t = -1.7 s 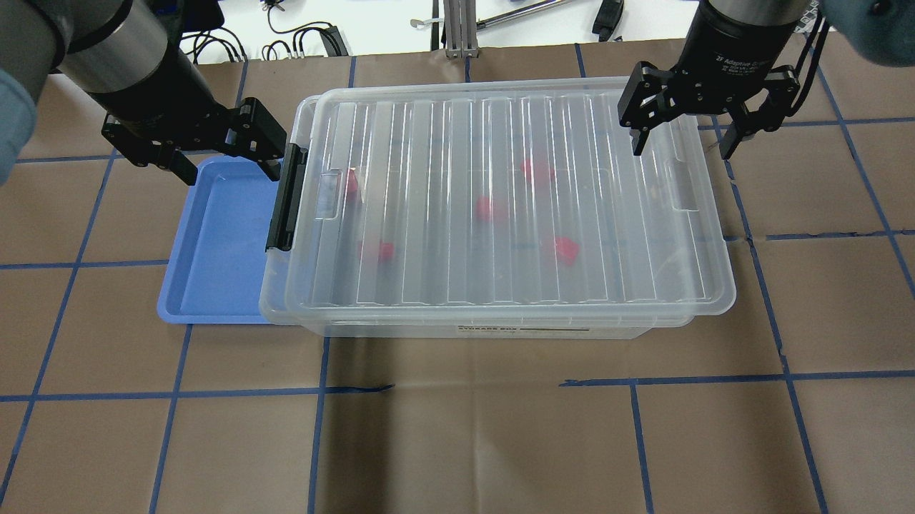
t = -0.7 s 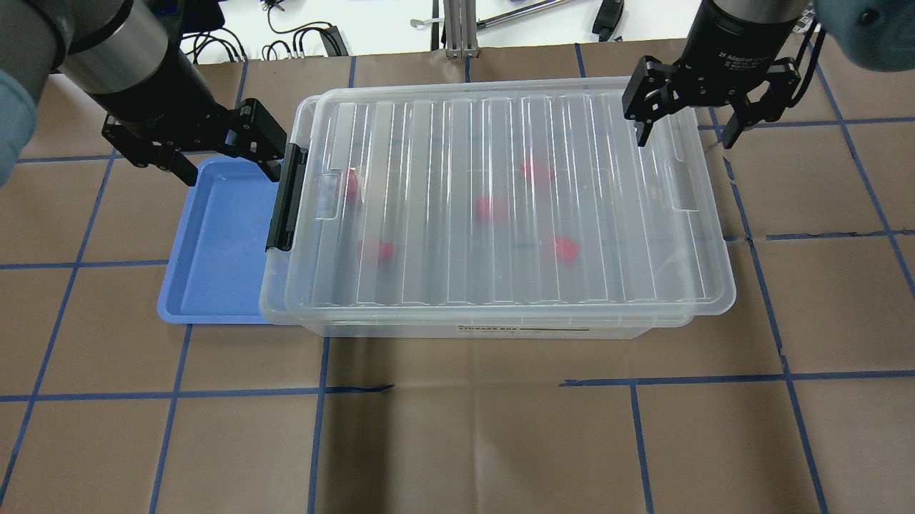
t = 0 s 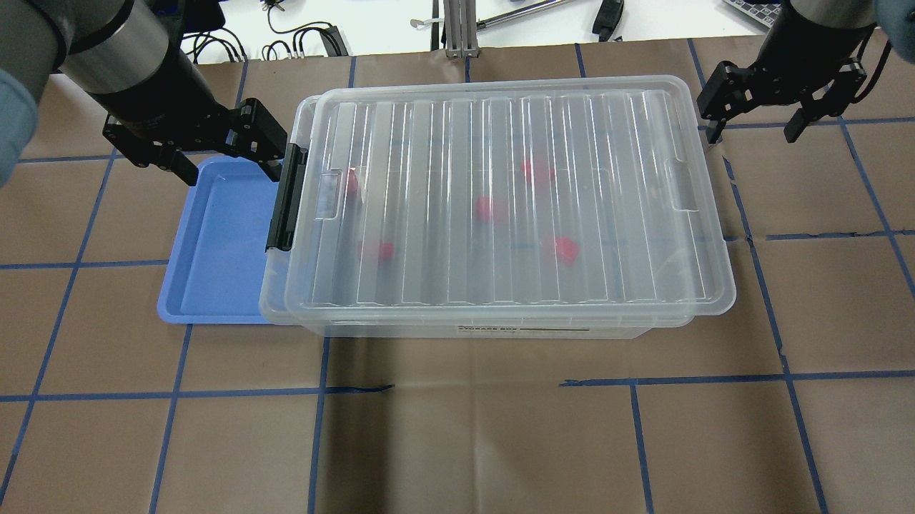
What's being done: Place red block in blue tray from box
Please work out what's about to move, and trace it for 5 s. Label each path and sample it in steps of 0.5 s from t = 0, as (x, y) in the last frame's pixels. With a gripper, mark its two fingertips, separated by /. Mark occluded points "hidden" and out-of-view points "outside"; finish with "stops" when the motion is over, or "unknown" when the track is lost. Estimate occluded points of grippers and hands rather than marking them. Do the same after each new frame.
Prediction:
clear plastic box lid: (508, 194) (508, 194) (508, 194) (508, 194) (508, 194) (513, 194) (534, 194) (558, 193) (578, 193) (603, 194) (620, 194)
robot's left gripper: (200, 179)/(275, 174) (200, 177)/(275, 173) (202, 177)/(277, 173) (202, 177)/(277, 173) (202, 180)/(277, 175) (201, 178)/(277, 174) (201, 179)/(276, 174) (199, 176)/(274, 172) (188, 165)/(263, 164) (203, 169)/(272, 185) (236, 168)/(283, 210)
robot's right gripper: (712, 138)/(785, 138) (708, 169)/(774, 168) (700, 185)/(765, 186) (696, 199)/(759, 200) (696, 204)/(758, 202) (703, 202)/(765, 198) (721, 200)/(783, 194) (745, 199)/(806, 191) (763, 200)/(824, 191) (791, 200)/(852, 189) (807, 201)/(869, 188)

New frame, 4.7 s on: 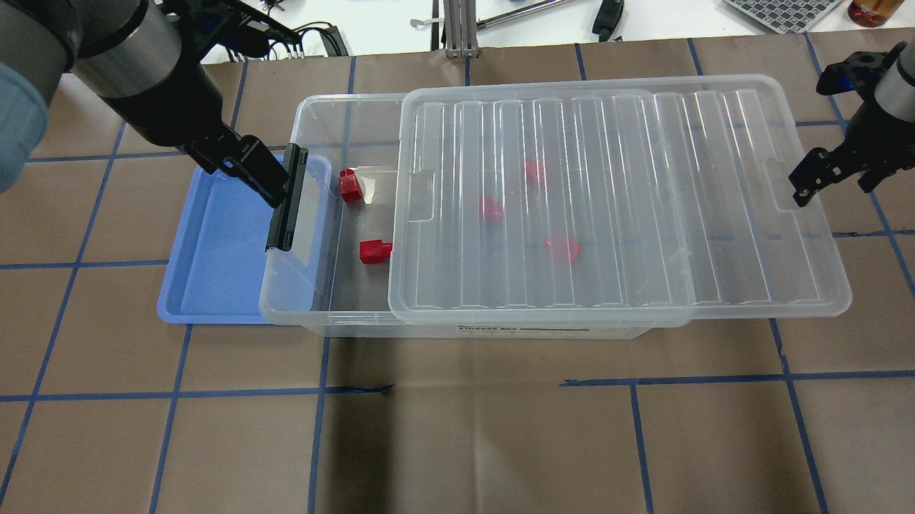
clear plastic box lid: (615, 194) (625, 194) (636, 194) (643, 194) stops
red block: (376, 251) (376, 251) (376, 251) (376, 251) (376, 251) (376, 251) (378, 251) (379, 251) (377, 246) (368, 220) (348, 193)
robot's left gripper: (219, 169)/(278, 199) (244, 168)/(280, 217) (272, 181)/(282, 238) (312, 177)/(312, 229) (346, 176)/(345, 223) (361, 201)/(360, 246) (371, 222)/(372, 264) (374, 228)/(375, 266) (375, 233)/(375, 253) (368, 214)/(368, 231) (340, 178)/(341, 197)
robot's right gripper: (800, 200)/(861, 188) (818, 202)/(880, 189) (830, 202)/(892, 188) (853, 169)/outside (834, 128)/(910, 118) (740, 103)/(822, 99) (646, 104)/(727, 109) (627, 116)/(706, 121) (629, 125)/(708, 128) (637, 124)/(718, 124) (637, 125)/(718, 126)

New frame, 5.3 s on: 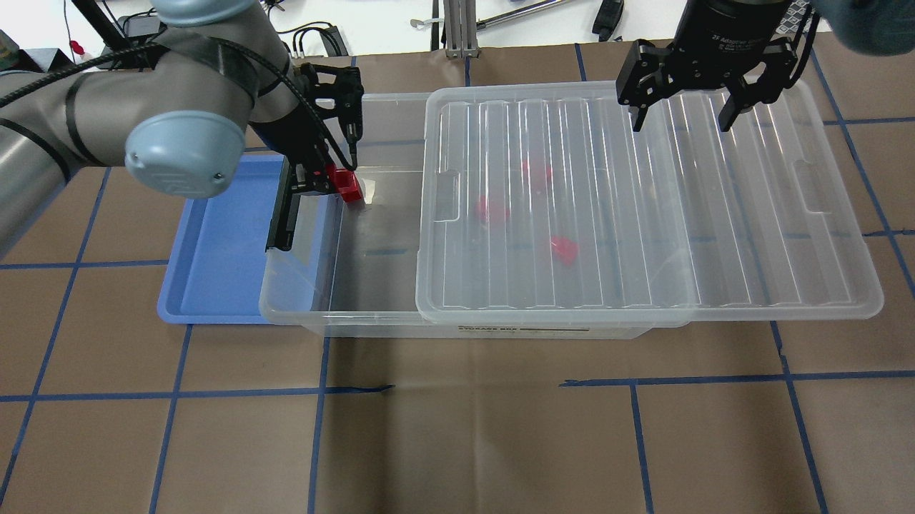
clear plastic box lid: (643, 194) (643, 194) (643, 194) (643, 194) (643, 194) (643, 194) (643, 194) (643, 194) (637, 194) (608, 191) (590, 191)
red block: (337, 178) (299, 196) (260, 213) (235, 230) (240, 244) (243, 252) stops
robot's left gripper: (307, 167)/(308, 187) (229, 168)/(228, 188) (218, 191)/(213, 210) (235, 228)/(231, 245) (242, 243)/(238, 260) (244, 246)/(240, 262) (244, 244)/(240, 261) (242, 225)/(234, 262) (223, 203)/(215, 245) (208, 167)/(213, 212) (232, 134)/(267, 172)
robot's right gripper: (639, 124)/(720, 125) (661, 119)/(742, 122) (729, 109)/(810, 111) (822, 116)/(901, 115) (882, 150)/outside (880, 190)/outside (866, 211)/outside (858, 215)/outside (845, 214)/(910, 216) (819, 206)/(882, 210) (800, 205)/(863, 209)

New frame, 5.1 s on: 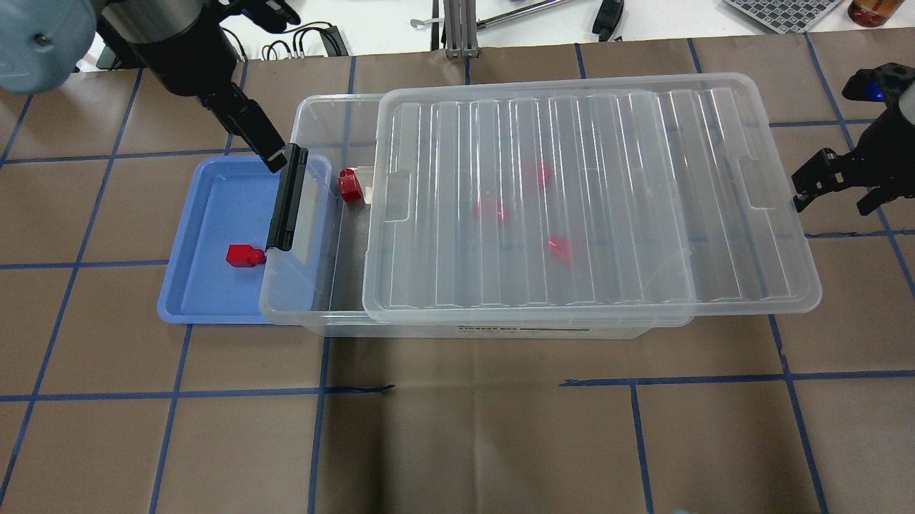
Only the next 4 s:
clear plastic box lid: (588, 191) (564, 193) (544, 193) (526, 193) (510, 194) stops
robot's left gripper: (236, 131)/(277, 167) (235, 134)/(302, 142) (220, 136)/(295, 132) (205, 129)/(281, 124) (198, 122)/(274, 117) (198, 123)/(274, 117) (198, 123)/(274, 117) (197, 123)/(274, 117) (190, 125)/(268, 118)
robot's right gripper: (797, 206)/(859, 210) (773, 206)/(836, 209) (751, 204)/(813, 208) (736, 206)/(798, 212) (716, 206)/(778, 211) (725, 187)/(789, 191) (741, 143)/(813, 145) (670, 116)/(748, 121) (631, 122)/(711, 127)

